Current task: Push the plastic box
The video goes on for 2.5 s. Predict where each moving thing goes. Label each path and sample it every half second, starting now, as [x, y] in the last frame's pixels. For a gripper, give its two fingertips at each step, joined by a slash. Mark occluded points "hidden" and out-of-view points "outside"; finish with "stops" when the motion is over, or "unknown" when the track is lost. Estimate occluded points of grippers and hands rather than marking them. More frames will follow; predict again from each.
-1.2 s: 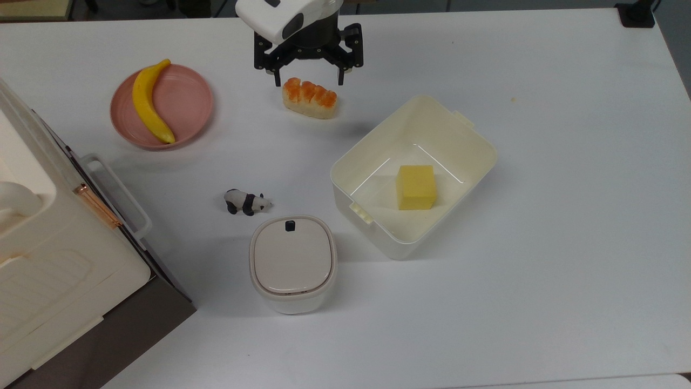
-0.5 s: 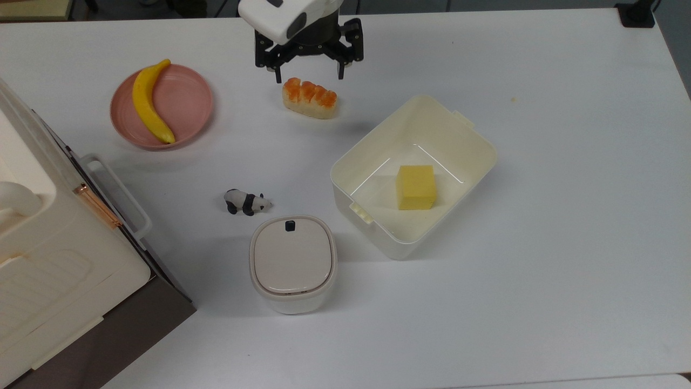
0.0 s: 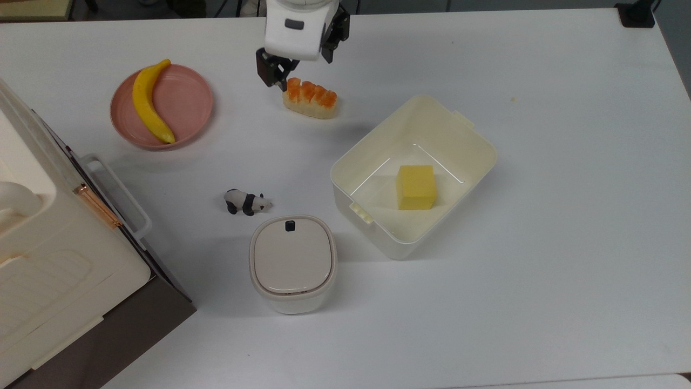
cream plastic box: [413, 176] [413, 176] [417, 180] [432, 191] [441, 196] [442, 197]
yellow cube: [416, 187] [416, 187] [419, 190] [434, 200] [441, 206] [442, 206]
gripper: [284, 86]/[325, 62] [296, 112]/[327, 84] [338, 157]/[364, 128] [362, 180]/[389, 149] [362, 184]/[390, 153] [292, 117]/[343, 102]

